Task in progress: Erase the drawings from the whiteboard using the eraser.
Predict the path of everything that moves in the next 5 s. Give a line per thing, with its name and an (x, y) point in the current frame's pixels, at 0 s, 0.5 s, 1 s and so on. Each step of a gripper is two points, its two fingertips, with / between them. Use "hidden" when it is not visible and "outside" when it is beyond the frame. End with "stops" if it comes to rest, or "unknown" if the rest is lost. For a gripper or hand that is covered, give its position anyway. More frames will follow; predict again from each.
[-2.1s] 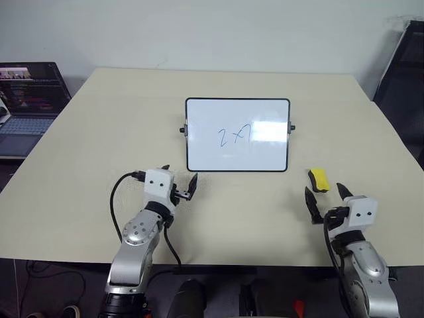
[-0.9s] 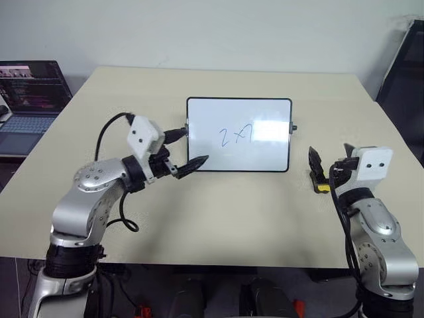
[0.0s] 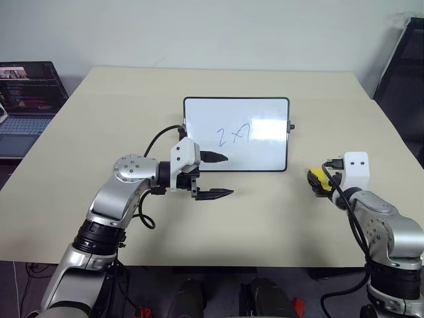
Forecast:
yellow and black eraser: (319, 180) (319, 180) (301, 161) (278, 138) (246, 121) (246, 126) (248, 130) (249, 139) (249, 131) (250, 123) (251, 126)
left gripper: (229, 159)/(234, 191) (229, 162)/(235, 193) (217, 158)/(227, 185) (201, 154)/(217, 176) (198, 147)/(215, 168) (201, 149)/(218, 172) (204, 149)/(221, 173) (203, 154)/(219, 177) (203, 158)/(218, 182) (201, 153)/(217, 175) (196, 141)/(215, 162)
right gripper: (308, 172)/(337, 170) (308, 173)/(328, 171) (288, 156)/(306, 153) (263, 136)/(282, 132) (235, 123)/(252, 116) (237, 127)/(252, 120) (238, 132)/(252, 124) (240, 142)/(253, 133) (240, 134)/(253, 124) (240, 126)/(254, 117) (241, 129)/(256, 120)

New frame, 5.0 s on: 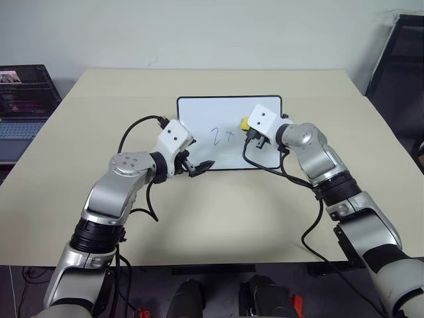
yellow and black eraser: (251, 126) (255, 138) (257, 150) (249, 147) (240, 138) (238, 128) (243, 137) (243, 147) (242, 145) (241, 143) (244, 134)
left gripper: (196, 141)/(215, 162) (189, 139)/(210, 158) (156, 139)/(182, 150) (168, 133)/(194, 147) (184, 127)/(209, 143) (188, 137)/(212, 153) (189, 141)/(212, 156) (190, 143)/(213, 159) (191, 144)/(213, 160) (191, 145)/(214, 161) (178, 144)/(201, 157)
right gripper: (241, 129)/(256, 120) (244, 140)/(260, 133) (242, 146)/(260, 144) (235, 145)/(253, 141) (227, 138)/(245, 133) (229, 130)/(243, 122) (234, 142)/(244, 130) (234, 153)/(243, 139) (233, 151)/(242, 138) (233, 149)/(242, 136) (231, 135)/(249, 129)

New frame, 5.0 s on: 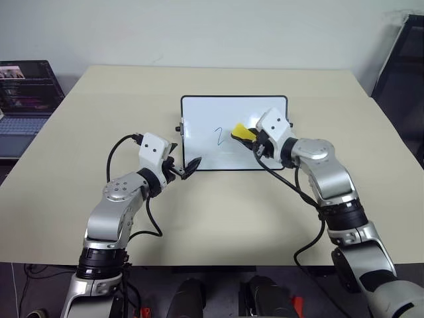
yellow and black eraser: (244, 134) (266, 156) (250, 147) (235, 135) (226, 132) (229, 142) (228, 147) (226, 148) (226, 134) (229, 130) (230, 133)
left gripper: (178, 144)/(201, 157) (166, 134)/(193, 142) (164, 140)/(191, 151) (173, 143)/(199, 155) (179, 143)/(203, 157) (180, 142)/(205, 156) (181, 143)/(205, 157) (182, 143)/(206, 158) stops
right gripper: (231, 135)/(249, 129) (250, 153)/(268, 152) (235, 146)/(254, 141) (223, 137)/(237, 128) (217, 137)/(227, 124) (221, 148)/(229, 134) (220, 154)/(227, 140) (219, 155)/(225, 140) (219, 142)/(226, 127) (222, 137)/(229, 123) (222, 140)/(228, 126)

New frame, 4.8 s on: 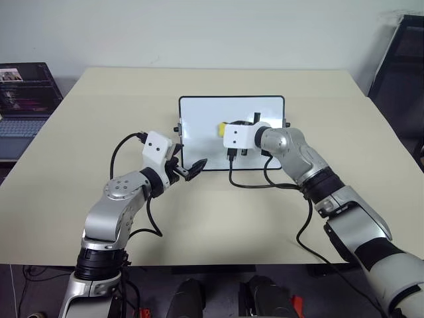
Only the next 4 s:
yellow and black eraser: (230, 129) (229, 138) (226, 139) (226, 132) (236, 145) (289, 160) (316, 176) (322, 182) (322, 183)
left gripper: (184, 145)/(207, 159) (184, 145)/(207, 159) (184, 145)/(207, 159) (185, 145)/(209, 160) (192, 145)/(214, 161) (218, 154)/(235, 177) (270, 160)/(278, 189) (271, 152)/(281, 182) (183, 161)/(207, 172)
right gripper: (223, 136)/(229, 123) (222, 146)/(227, 132) (218, 146)/(225, 132) (218, 139)/(226, 125) (228, 151)/(237, 139) (276, 158)/(294, 156) (305, 170)/(323, 168) (309, 171)/(338, 168) (309, 181)/(342, 178)

